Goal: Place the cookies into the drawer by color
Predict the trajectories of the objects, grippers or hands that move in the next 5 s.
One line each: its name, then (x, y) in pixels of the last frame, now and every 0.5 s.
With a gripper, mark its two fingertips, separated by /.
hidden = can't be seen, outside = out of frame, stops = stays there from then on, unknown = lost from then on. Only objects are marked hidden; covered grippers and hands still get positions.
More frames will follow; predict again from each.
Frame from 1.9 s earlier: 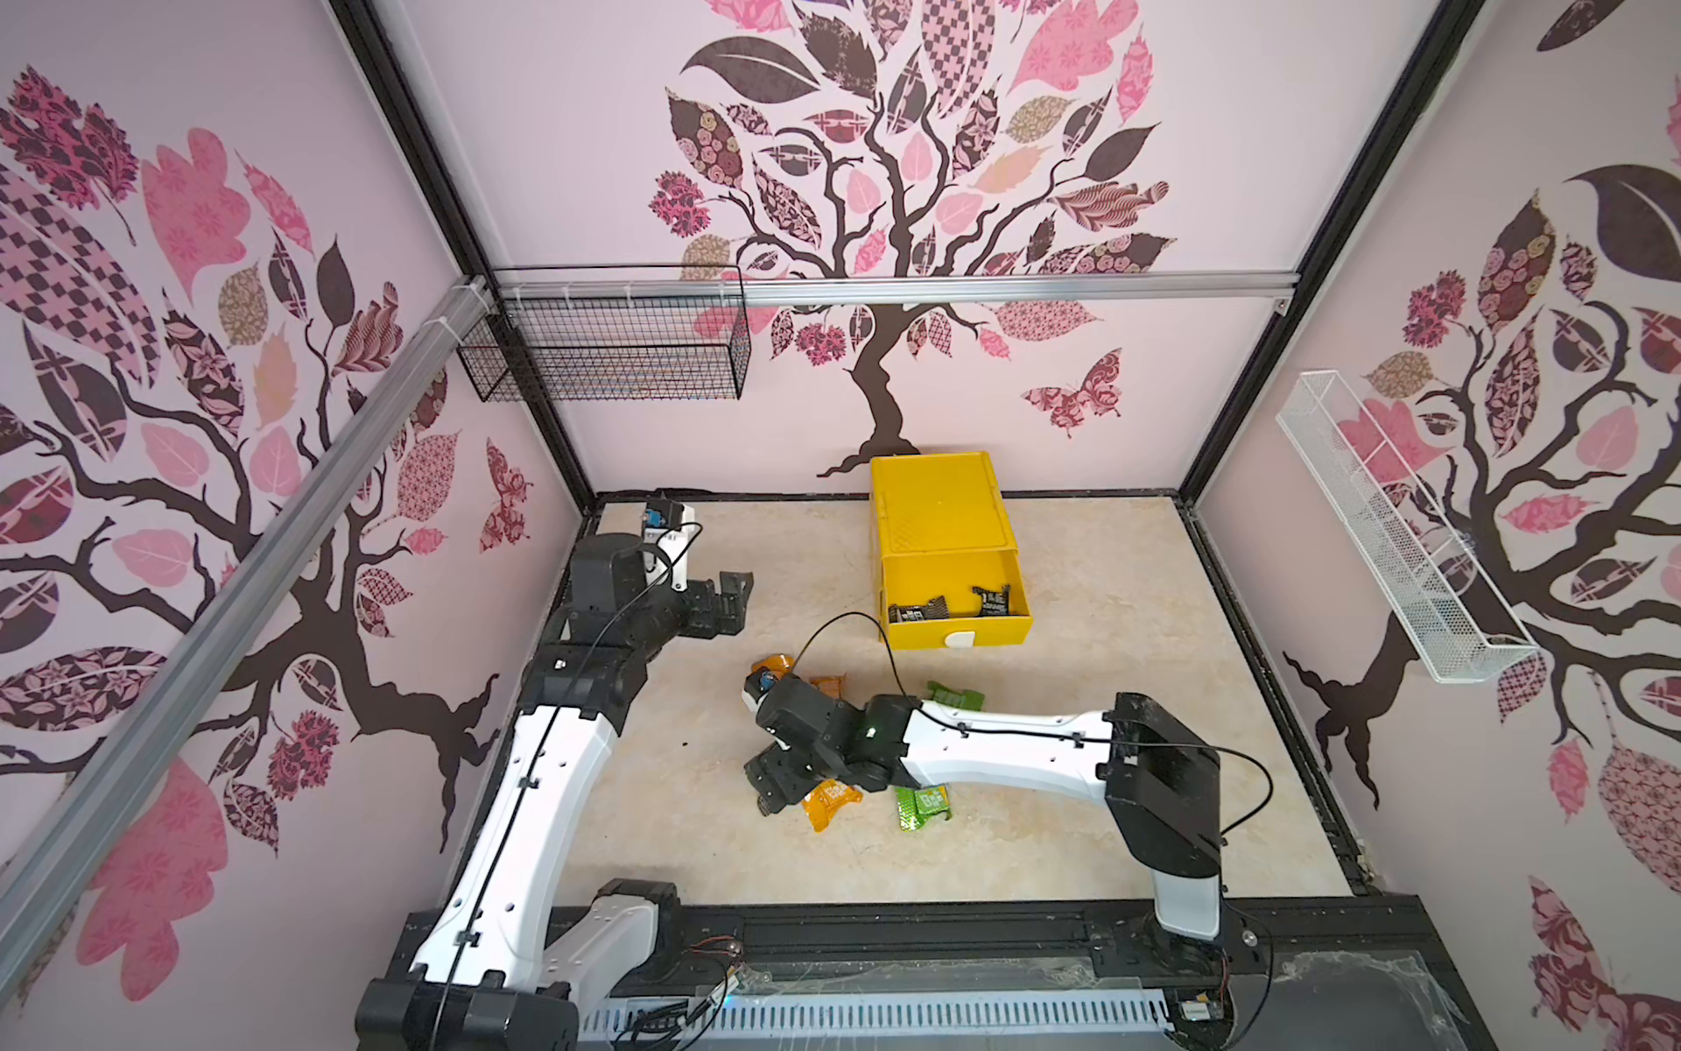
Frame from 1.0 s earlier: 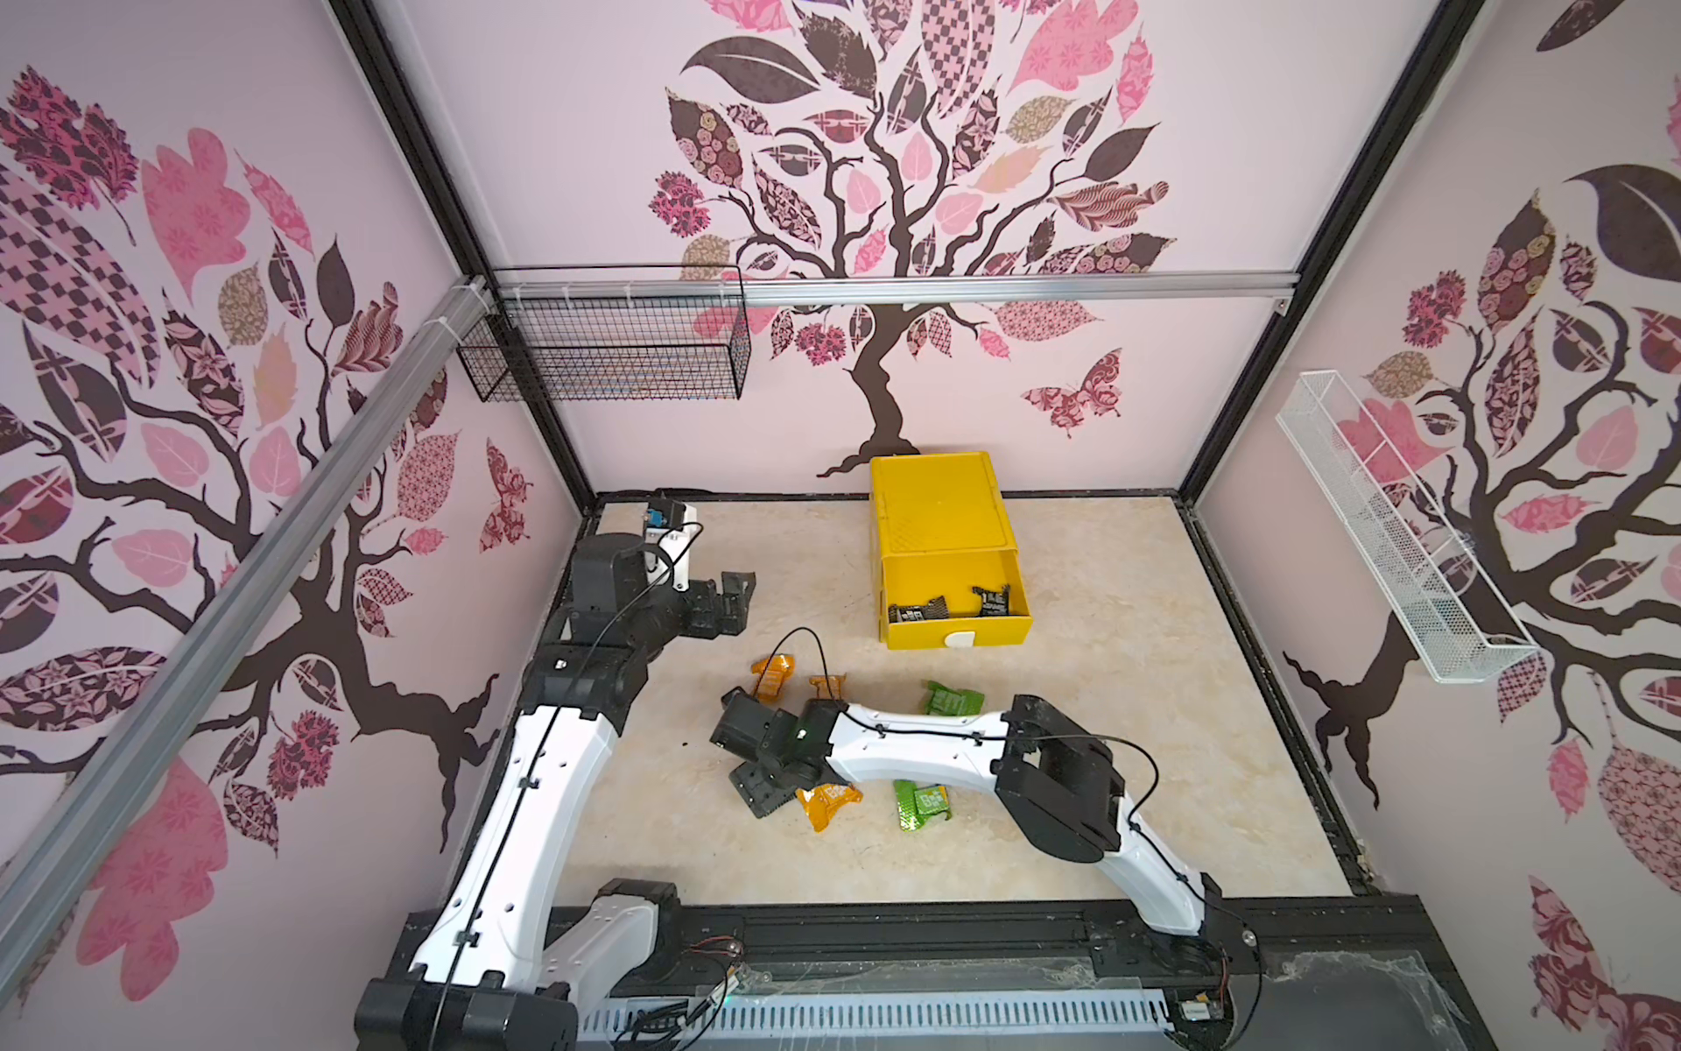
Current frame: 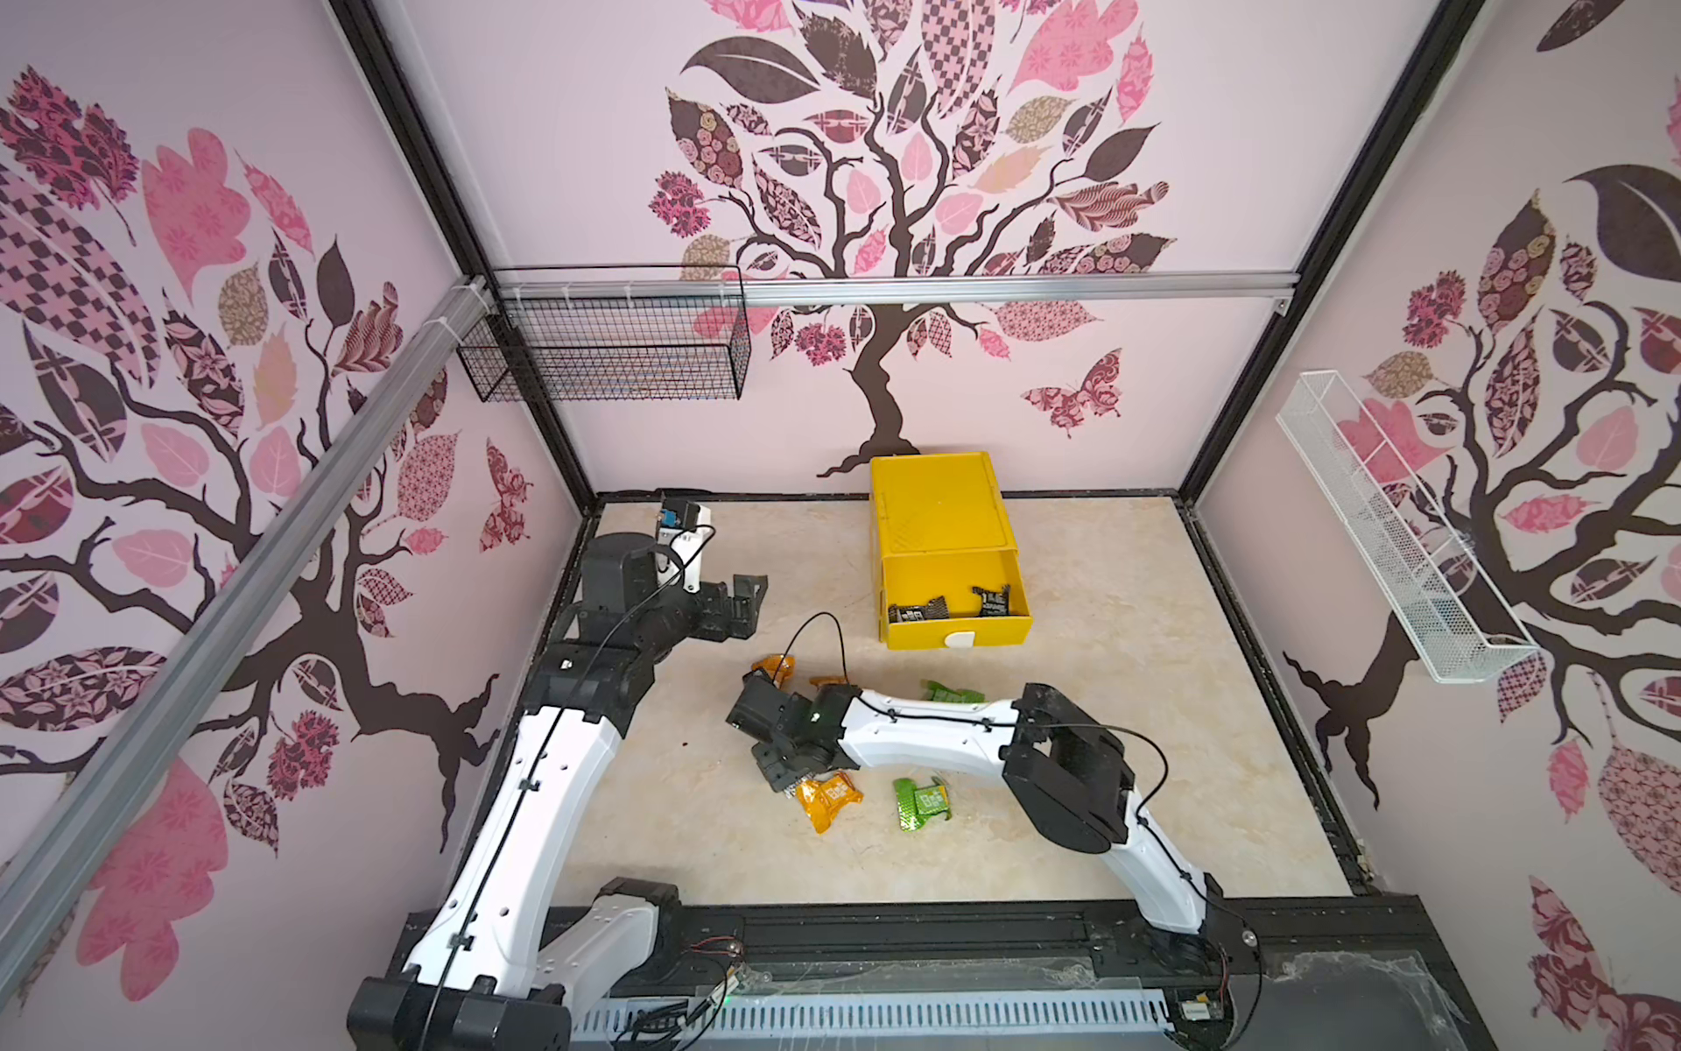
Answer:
black cookie packet: (783, 767) (839, 702) (914, 620) (956, 575) stops
robot's left gripper: (701, 573)/(767, 582) (709, 573)/(774, 584) (728, 575)/(788, 592) (736, 577)/(794, 596) (740, 579)/(797, 598) (751, 573)/(809, 593) (770, 544)/(826, 558) (813, 514)/(869, 528) (839, 507)/(894, 517) (853, 522)/(905, 529) (863, 522)/(906, 527)
robot's right gripper: (773, 758)/(792, 745) (812, 690)/(833, 681) (897, 602)/(920, 596) (957, 559)/(980, 557) (933, 566)/(972, 562) (952, 567)/(999, 562) (994, 607)/(1058, 598) (1001, 635)/(1072, 623) (996, 648)/(1063, 638) (996, 641)/(1054, 637) (996, 643)/(1045, 641)

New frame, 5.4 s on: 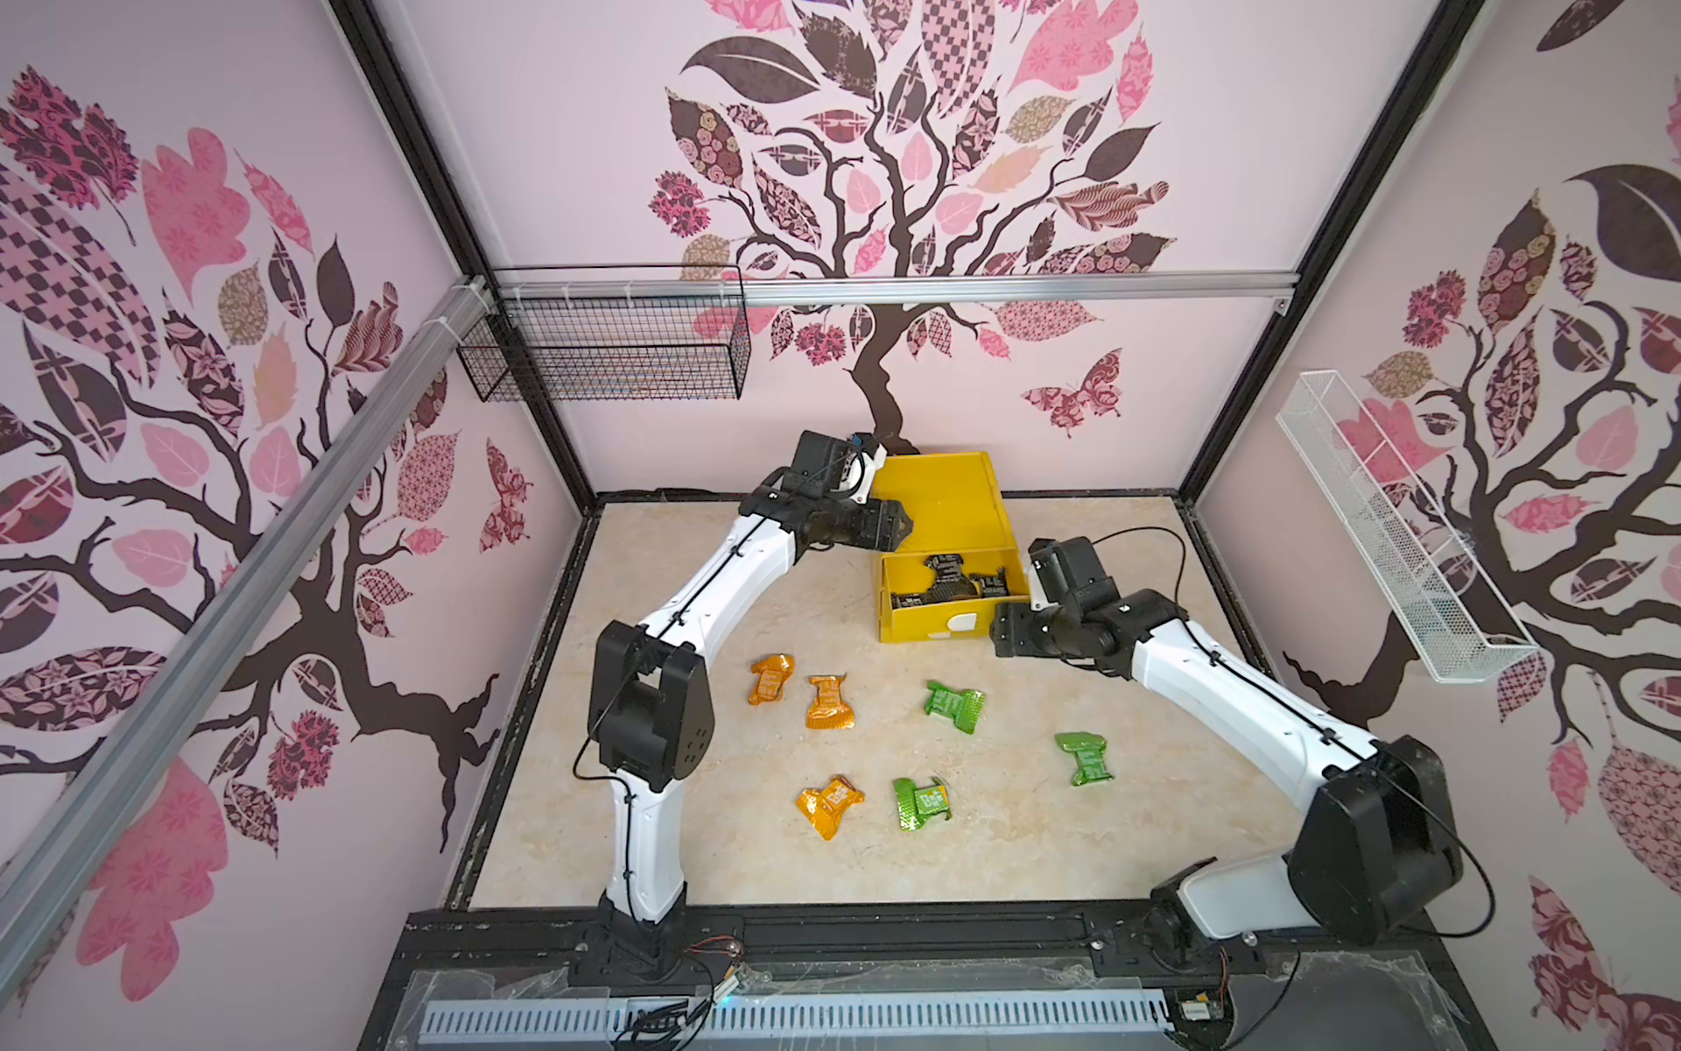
yellow drawer with white handle: (951, 589) (948, 559) stops
robot's right gripper: (992, 630)/(1039, 630) (986, 584)/(1031, 587) (982, 574)/(1027, 579) (984, 581)/(1028, 589) (971, 630)/(1014, 633) (935, 631)/(978, 625) (929, 603)/(970, 600) (931, 600)/(967, 599) (934, 599)/(955, 597) (941, 606)/(957, 604) (940, 619)/(973, 616)

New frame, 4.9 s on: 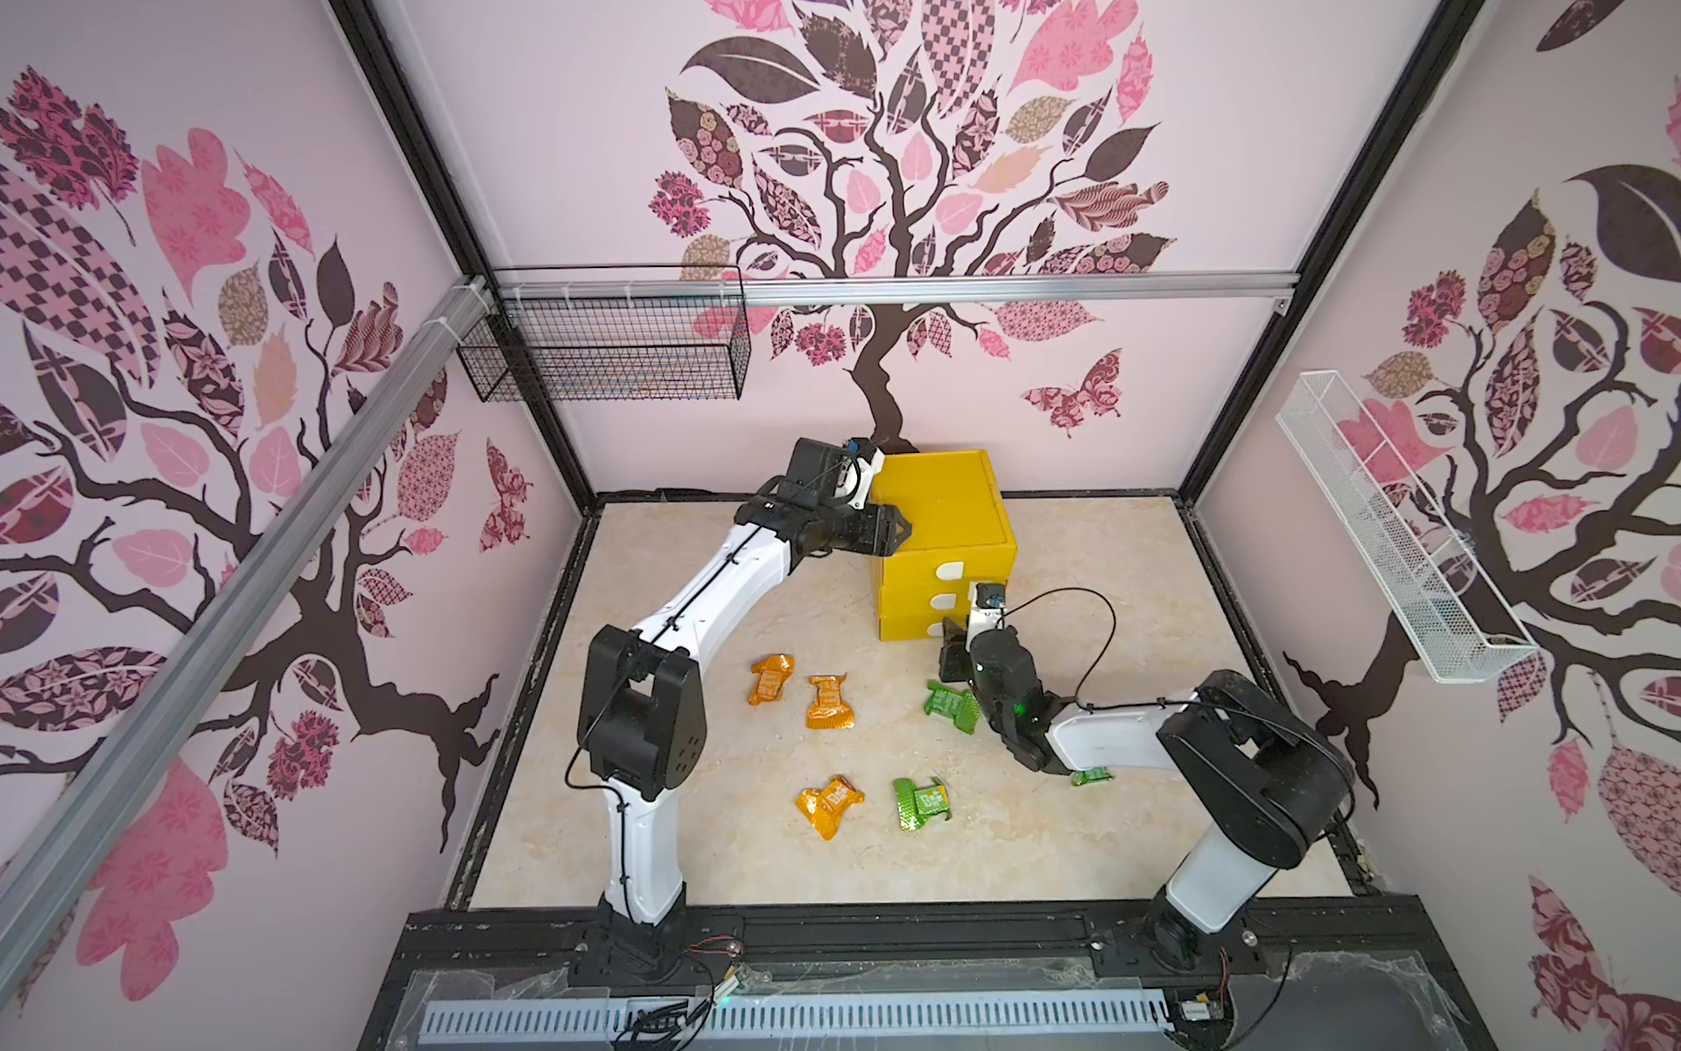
yellow drawer with white handle: (943, 586) (943, 586) (943, 583) (943, 585) (946, 594) (949, 606) (953, 625) stops
robot's left gripper: (871, 526)/(906, 530) (871, 527)/(907, 531) (871, 526)/(906, 530) (870, 526)/(906, 530) (870, 526)/(906, 530) (871, 527)/(906, 531) (871, 527)/(906, 531) (871, 527)/(906, 531) (871, 527)/(906, 531) (864, 527)/(906, 532) (837, 531)/(891, 543)
robot's right gripper: (945, 619)/(967, 617) (924, 601)/(964, 595) (925, 596)/(962, 590) (932, 594)/(954, 590) (938, 606)/(960, 602) (942, 635)/(964, 630) (949, 666)/(972, 661) (951, 670)/(973, 666) (944, 675)/(990, 665) (980, 721)/(1040, 712) (952, 716)/(1010, 703)

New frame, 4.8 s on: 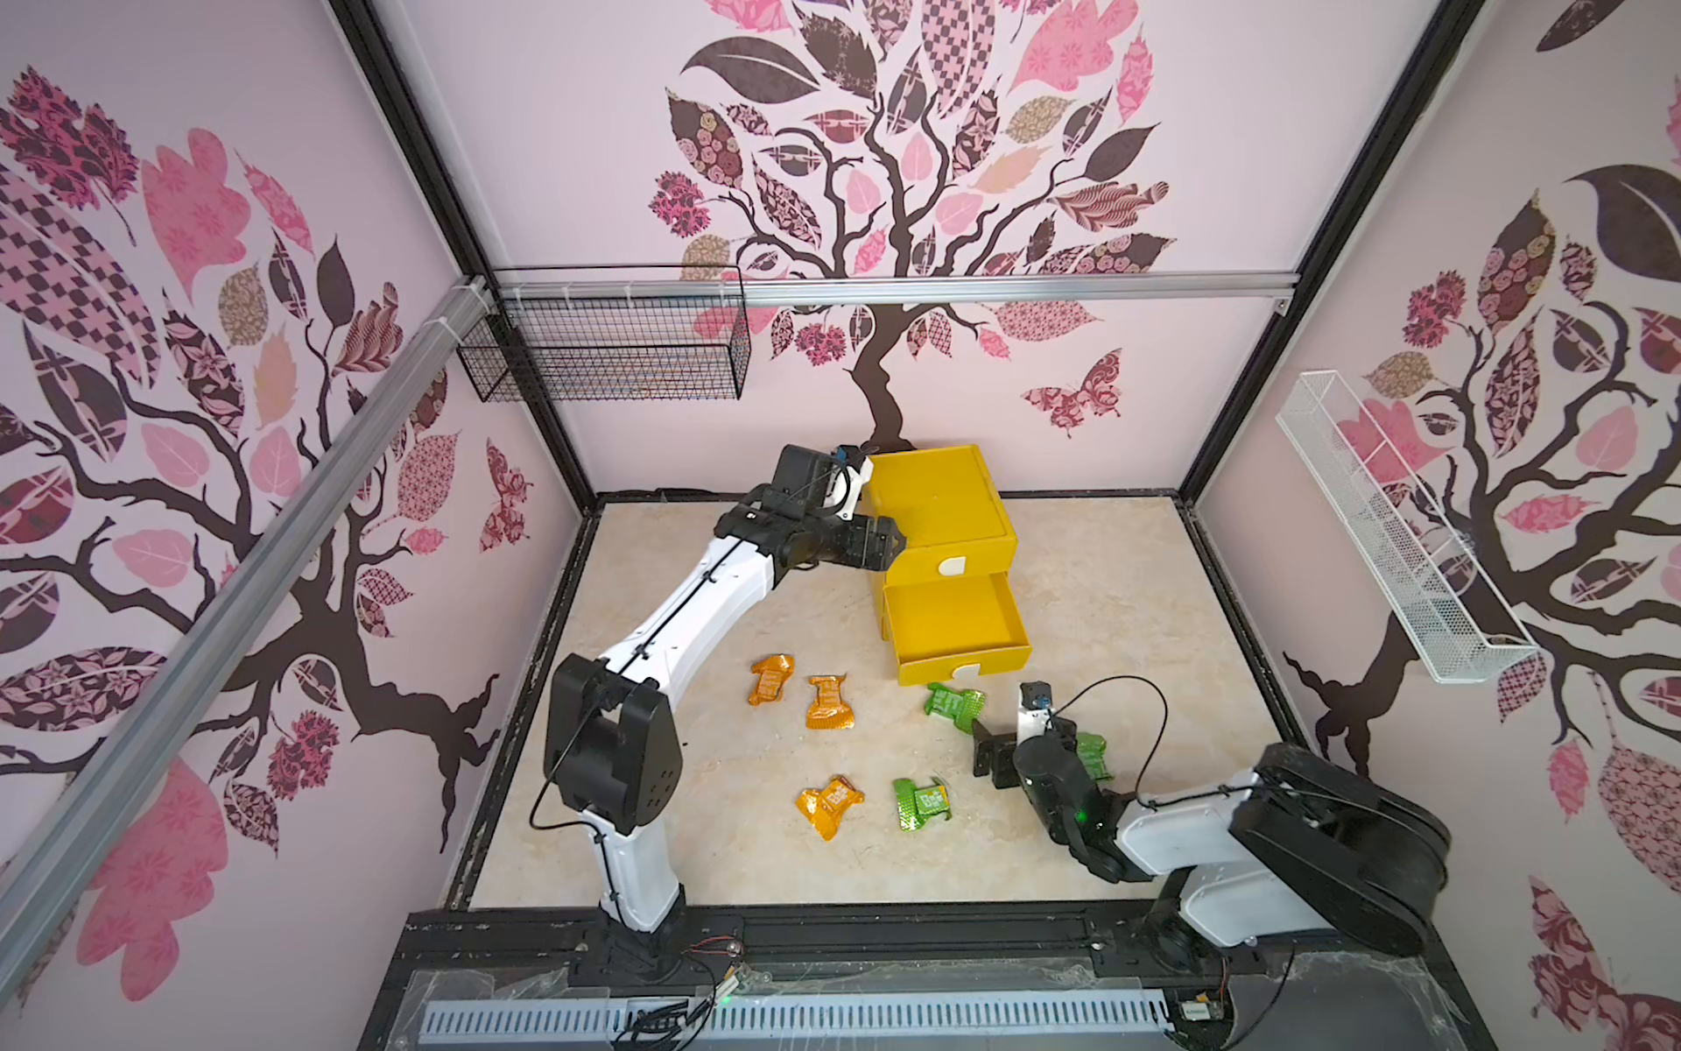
green cookie packet: (953, 704) (953, 704) (951, 707) (938, 733) (947, 762) stops
robot's left gripper: (852, 535)/(902, 542) (809, 548)/(868, 569) (757, 564)/(816, 576) (746, 559)/(805, 570) (747, 558)/(805, 569) (744, 557)/(802, 568) (740, 555)/(798, 572) (759, 581)/(809, 616) (767, 590)/(814, 624) stops
robot's right gripper: (973, 723)/(1033, 714) (929, 703)/(985, 687) (928, 702)/(962, 691) (925, 732)/(948, 723) (974, 743)/(974, 743) (974, 736)/(1012, 721) (927, 759)/(957, 717) (941, 784)/(961, 736) (933, 772)/(951, 727) (935, 774)/(949, 737) (946, 770)/(953, 752)

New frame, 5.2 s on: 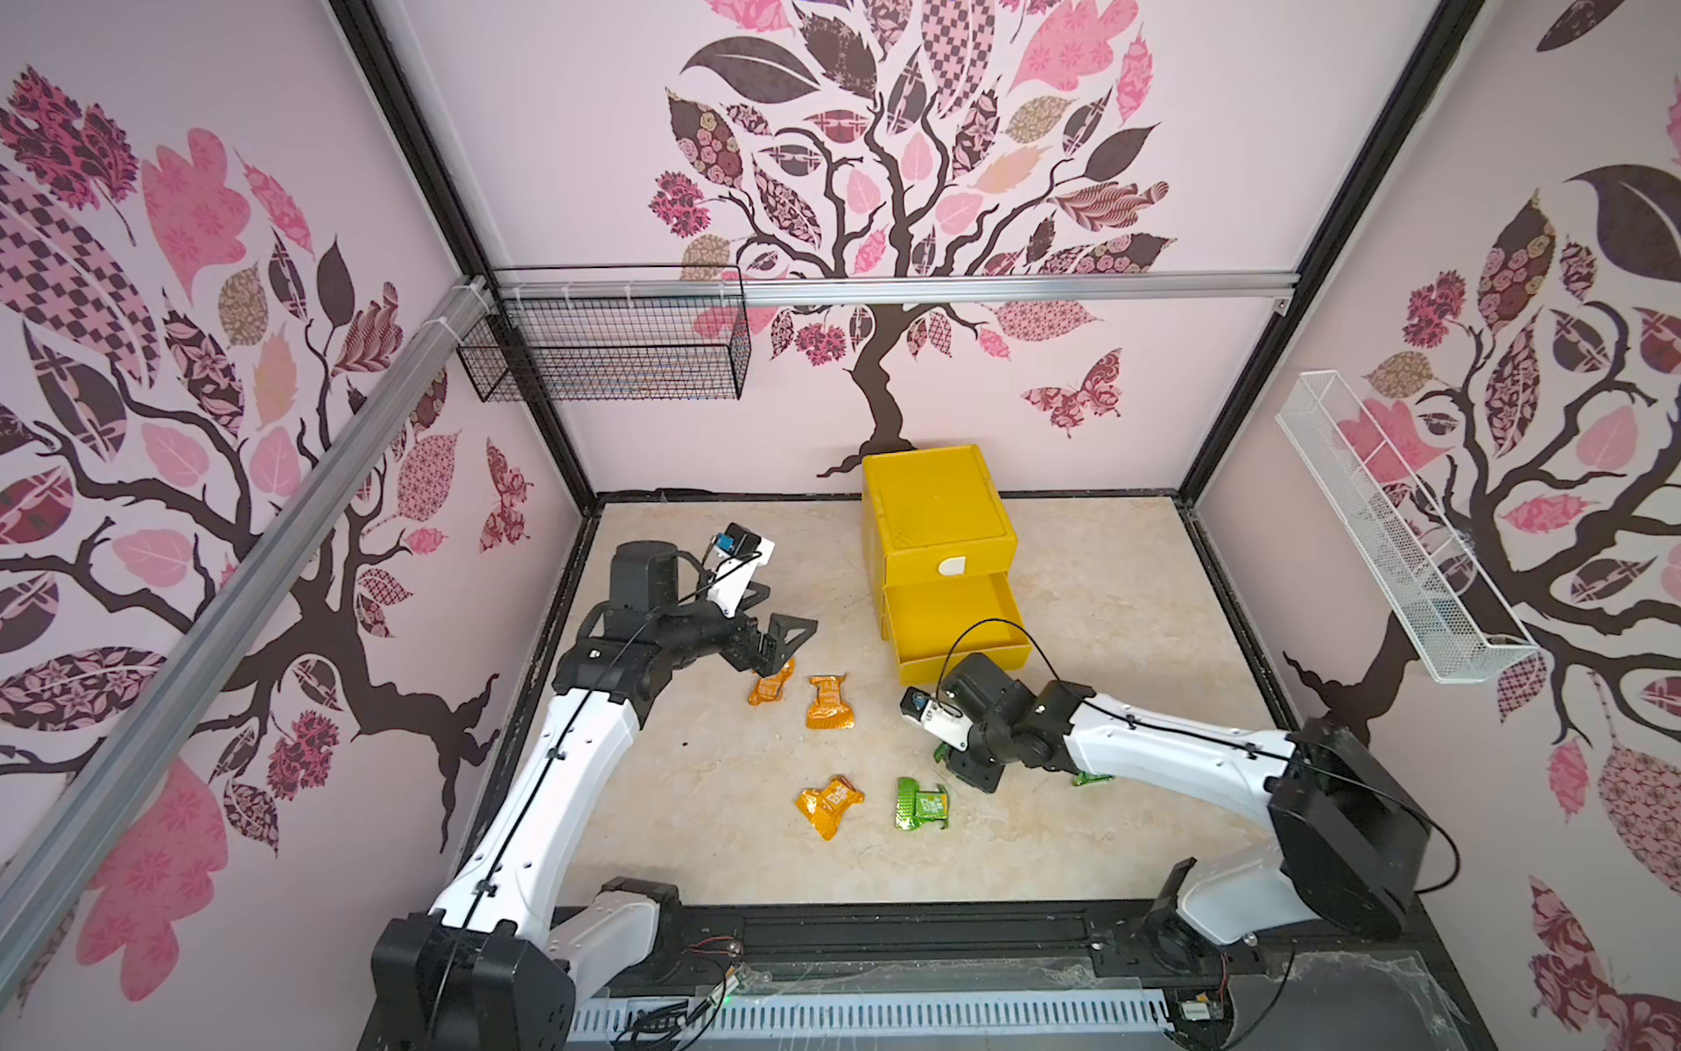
green cookie packet: (956, 754) (960, 710) (939, 644) (916, 606) (914, 624) stops
robot's right gripper: (951, 761)/(958, 743) (957, 731)/(967, 713) (925, 635)/(941, 622) (907, 598)/(926, 591) (904, 606)/(923, 601) (900, 611)/(924, 605) (895, 614)/(931, 605) (911, 633)/(963, 617) (915, 697)/(965, 661) (920, 758)/(962, 704) (917, 799)/(949, 744)

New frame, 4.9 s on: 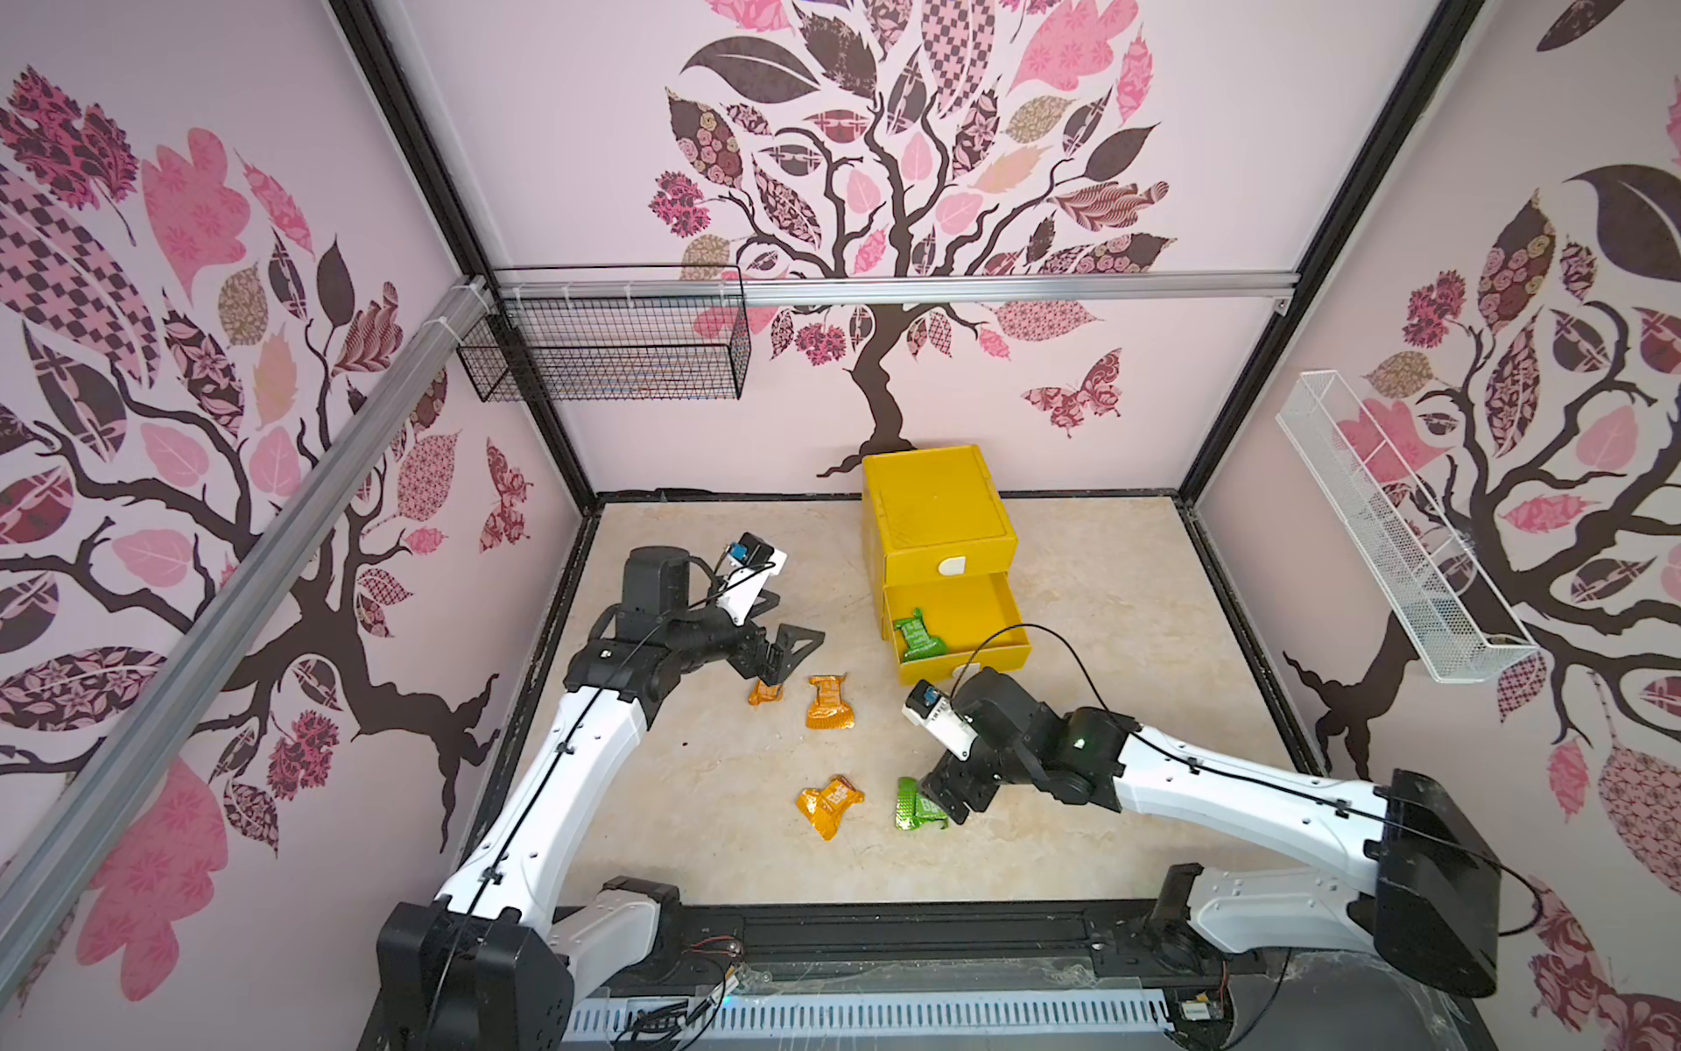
light green cookie packet: (922, 804) (922, 804) (922, 804) (920, 804) (922, 801) (925, 792) (940, 744) (948, 649) (974, 599) (960, 613) (953, 627)
robot's right gripper: (919, 791)/(951, 736) (915, 826)/(938, 767) (925, 835)/(941, 779) (924, 829)/(936, 787) (927, 816)/(935, 790) (930, 807)/(938, 786) (942, 758)/(954, 741) (948, 661)/(966, 648) (965, 614)/(986, 607) (953, 621)/(973, 616) (947, 620)/(981, 614)

